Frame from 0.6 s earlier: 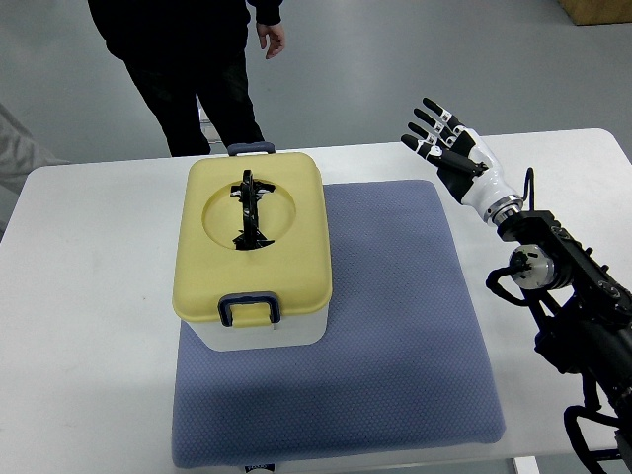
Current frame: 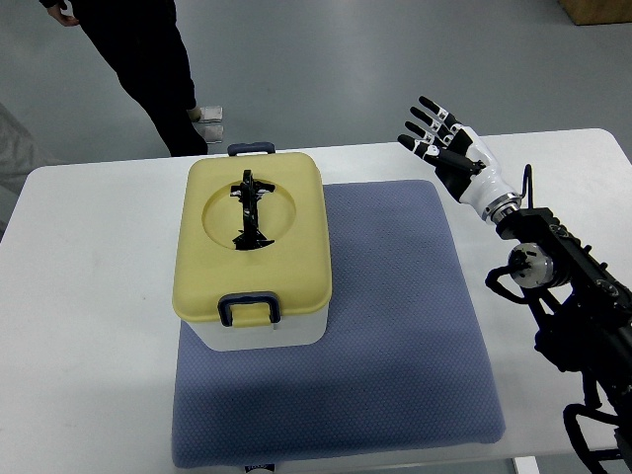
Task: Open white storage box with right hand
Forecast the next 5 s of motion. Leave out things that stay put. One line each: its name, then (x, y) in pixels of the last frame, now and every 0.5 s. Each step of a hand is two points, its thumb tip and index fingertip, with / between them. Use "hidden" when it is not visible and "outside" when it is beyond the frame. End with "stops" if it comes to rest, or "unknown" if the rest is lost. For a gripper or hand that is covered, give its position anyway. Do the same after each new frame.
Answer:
yellow box lid: (253, 235) (253, 235) (253, 235) (253, 235) (253, 235) (253, 235) (253, 235) (253, 235) (253, 235) (253, 234) (248, 220)
right robot hand: (428, 155)/(422, 99) (385, 142)/(367, 74) (342, 128)/(312, 50) (299, 115)/(257, 26) (283, 149)/(210, 88) (274, 176)/(193, 134) (269, 199)/(196, 170) (265, 221)/(199, 205) (264, 227)/(204, 222) (261, 218)/(224, 221) (248, 197)/(224, 203)

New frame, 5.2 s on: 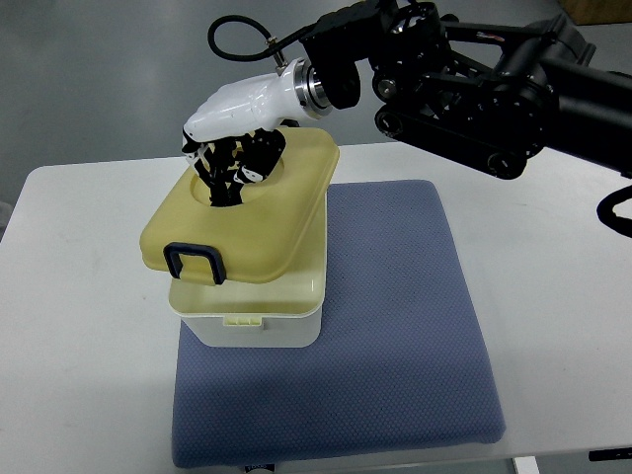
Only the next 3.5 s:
yellow box lid: (241, 204) (266, 124) (389, 132) (408, 164) (422, 193) (415, 215) (411, 228) (412, 229)
right robot hand: (238, 179)/(215, 186) (274, 86)/(249, 96) (398, 101)/(373, 106) (417, 134)/(392, 138) (430, 165)/(405, 163) (425, 191)/(389, 159) (417, 182)/(384, 126) (405, 121)/(392, 48)

